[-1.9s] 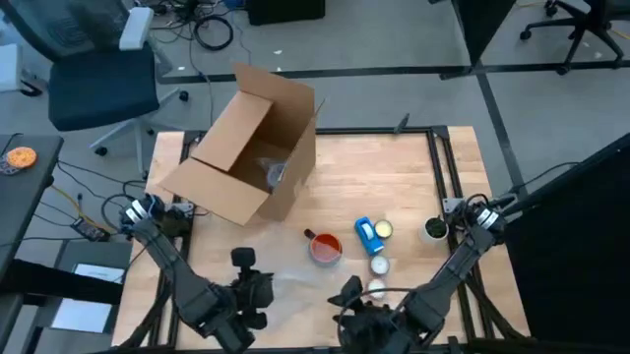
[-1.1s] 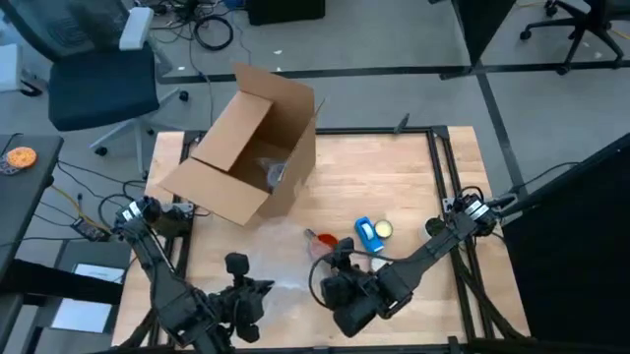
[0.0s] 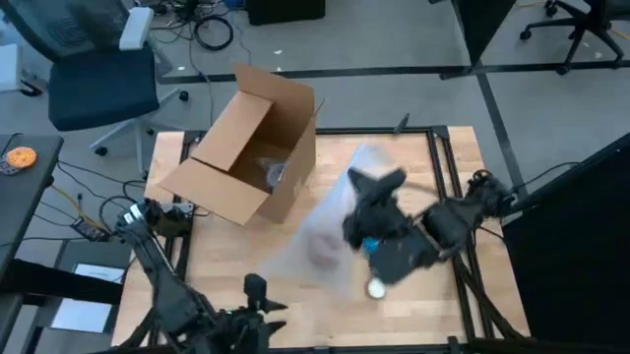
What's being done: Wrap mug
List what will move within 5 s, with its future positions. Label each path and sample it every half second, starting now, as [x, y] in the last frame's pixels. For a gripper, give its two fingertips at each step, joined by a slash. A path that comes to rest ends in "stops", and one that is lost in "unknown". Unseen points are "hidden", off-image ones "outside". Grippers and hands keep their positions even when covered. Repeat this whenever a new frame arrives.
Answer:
clear bubble wrap sheet: [329, 228] [345, 197] [340, 207] [338, 209] [327, 222] [304, 252] [281, 281] [271, 298] [268, 307] stops
left gripper: [287, 307]/[286, 323] [298, 268]/[299, 283] [299, 261]/[304, 274] [304, 255]/[313, 269] [294, 256]/[304, 268] [262, 265]/[269, 274] [231, 275]/[234, 281] [216, 287]/[217, 290] [212, 293]/[214, 296] [211, 302]/[213, 305] [213, 303]/[220, 313]
right gripper: [348, 171]/[350, 168] [349, 150]/[352, 148] [337, 170]/[340, 166] [336, 172]/[339, 168] [334, 185]/[337, 182] [331, 216]/[334, 213] [327, 247]/[330, 244] [324, 259]/[327, 256] [326, 277]/[327, 274] [344, 303]/[347, 295] [356, 303]/[362, 292]

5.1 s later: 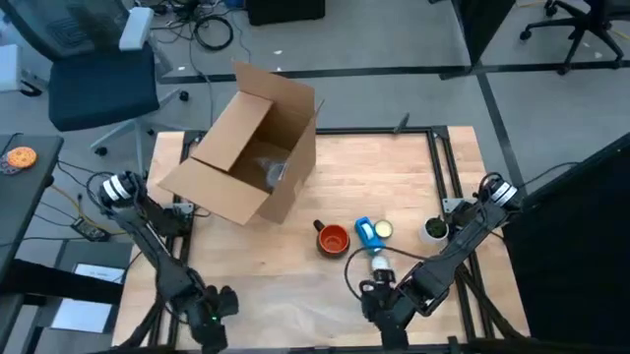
clear bubble wrap sheet: [272, 310] [269, 306] [267, 303] [265, 300] [266, 300] [267, 300] [267, 300] [267, 300] [267, 299] [268, 297] [269, 294]
dark mug with red interior: [332, 241] [332, 241] [332, 241] [332, 241] [331, 240] [340, 208] [339, 231] [337, 217] [322, 242] [297, 260] [281, 268]
left gripper: [214, 303]/[222, 315] [236, 286]/[242, 301] [259, 268]/[262, 287] [285, 253]/[286, 273] [305, 243]/[305, 260] [302, 262]/[301, 273] [301, 253]/[301, 266] [279, 269]/[281, 279] [270, 285]/[270, 297] [253, 281]/[255, 295] [237, 276]/[241, 291]
right gripper: [358, 302]/[365, 290] [347, 285]/[354, 272] [337, 267]/[342, 254] [327, 253]/[332, 239] [329, 245]/[333, 237] [334, 216]/[336, 209] [334, 238]/[336, 232] [332, 226]/[334, 219] [323, 251]/[325, 243] [299, 269]/[301, 261] [282, 279]/[285, 270]

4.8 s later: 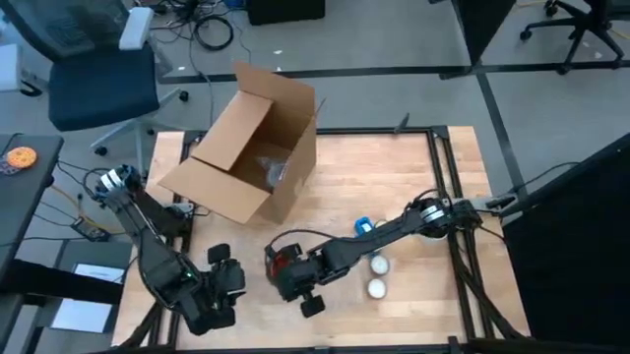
clear bubble wrap sheet: [269, 295] [270, 294] [271, 292] [272, 292] [272, 292] [274, 292] [280, 293] [286, 291] [292, 282] stops
left gripper: [241, 276]/[245, 292] [230, 275]/[234, 289] [218, 273]/[223, 287] [206, 282]/[215, 296] [209, 285]/[214, 295] [228, 291]/[232, 300] [254, 294]/[260, 303] [274, 274]/[281, 287] [287, 256]/[292, 270] [292, 247]/[297, 259] [291, 250]/[296, 263]
right gripper: [282, 276]/[285, 268] [282, 283]/[285, 273] [282, 291]/[285, 277] [293, 312]/[297, 297] [302, 317]/[304, 301] [304, 314]/[305, 298] [301, 310]/[302, 294] [304, 314]/[304, 298] [305, 318]/[304, 303] [310, 308]/[307, 296] [305, 293]/[303, 283]

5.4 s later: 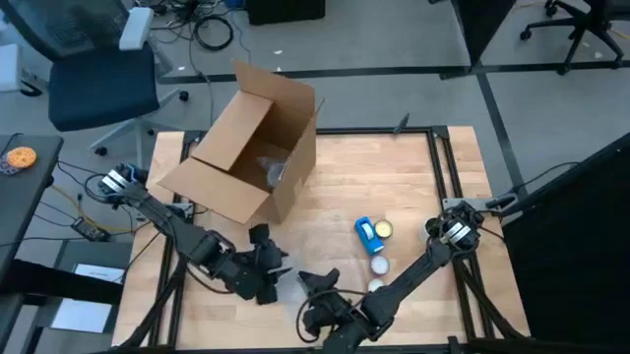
clear bubble wrap sheet: [290, 278] [275, 283] [272, 285] [270, 288] [270, 288] [270, 288] [272, 289] [276, 289] [281, 283] [283, 280] [285, 277]
left gripper: [289, 255]/[293, 268] [233, 267]/[234, 283] [223, 275]/[225, 291] [213, 283]/[216, 299] [201, 293]/[206, 308] [200, 299]/[204, 309] [219, 302]/[223, 310] [242, 305]/[246, 312] [273, 276]/[277, 279] [279, 273]/[282, 275] [280, 266]/[282, 268]
right gripper: [299, 280]/[298, 272] [299, 290]/[298, 283] [293, 300]/[292, 292] [286, 310]/[285, 301] [284, 311]/[283, 302] [284, 312]/[284, 302] [284, 312]/[284, 303] [283, 313]/[282, 304] [285, 323]/[283, 309] [289, 306]/[289, 286] [299, 307]/[300, 290]

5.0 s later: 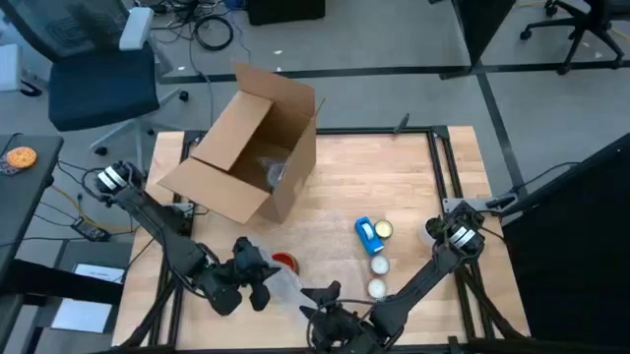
left gripper: [280, 266]/[282, 268] [281, 263]/[283, 266] [282, 260]/[284, 263] [273, 267]/[281, 274] [255, 286]/[261, 299] [240, 292]/[243, 307] [238, 281]/[242, 295] [237, 280]/[241, 292] [241, 282]/[242, 289] [241, 277]/[241, 280] [236, 266]/[236, 269]
right gripper: [299, 307]/[300, 290] [298, 298]/[299, 283] [297, 289]/[298, 277] [293, 286]/[292, 280] [291, 287]/[290, 283] [290, 287]/[289, 283] [289, 286]/[288, 282] [288, 289]/[288, 285] [286, 291]/[286, 287] [286, 292]/[286, 288] [291, 288]/[292, 284]

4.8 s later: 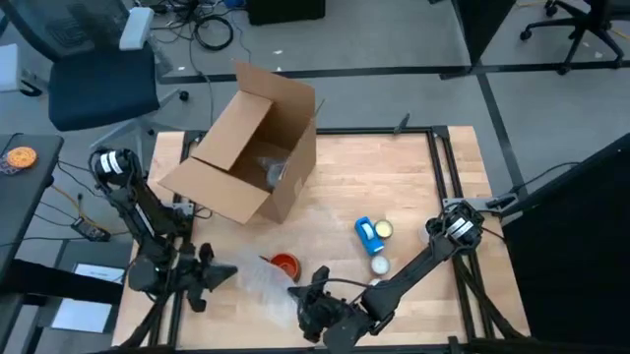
clear bubble wrap sheet: [274, 278] [278, 276] [281, 276] [283, 272] [284, 269] stops
left gripper: [237, 267]/[237, 270] [234, 263]/[234, 266] [234, 262]/[234, 265] [235, 260]/[235, 263] [236, 259]/[236, 263] [232, 258]/[232, 261] [227, 252]/[227, 256] [230, 245]/[231, 249] [234, 239]/[235, 242] [236, 236]/[237, 239] [234, 241]/[235, 244]
right gripper: [287, 291]/[287, 287] [297, 283]/[298, 278] [288, 260]/[290, 256] [284, 254]/[287, 250] [282, 254]/[285, 248] [282, 255]/[286, 243] [286, 251]/[291, 236] [291, 245]/[296, 230] [294, 243]/[299, 229] [290, 257]/[293, 243] [279, 252]/[282, 235]

